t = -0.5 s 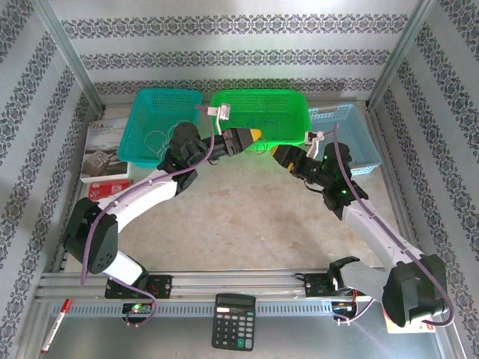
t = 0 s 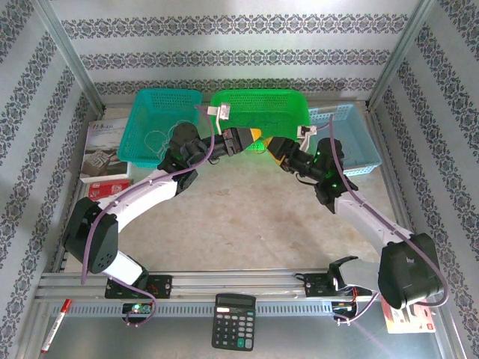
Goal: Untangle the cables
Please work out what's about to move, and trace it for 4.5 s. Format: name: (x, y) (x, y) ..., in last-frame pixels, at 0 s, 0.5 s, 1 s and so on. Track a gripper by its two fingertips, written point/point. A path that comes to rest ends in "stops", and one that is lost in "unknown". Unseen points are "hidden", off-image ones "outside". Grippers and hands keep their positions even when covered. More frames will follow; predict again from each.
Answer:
thin yellow cable: (263, 141) (273, 141) (283, 141) (310, 135) (331, 146) (335, 149) (335, 149) (334, 148) (334, 146) (334, 144)
robot's left gripper: (260, 132)/(260, 132) (261, 133)/(261, 133) (244, 136)/(244, 136) (228, 134)/(238, 134) (207, 142)/(222, 141) (181, 145)/(203, 144) (135, 165)/(163, 162) (135, 175)/(162, 173) (138, 174)/(164, 173) (141, 166)/(167, 165)
robot's right gripper: (264, 142)/(268, 150) (259, 143)/(259, 143) (292, 147)/(292, 147) (327, 134)/(328, 134) (355, 126)/(365, 138) (344, 117)/(364, 133) (318, 147)/(345, 153) (319, 168)/(346, 171) (312, 164)/(337, 165) (311, 160)/(336, 161)

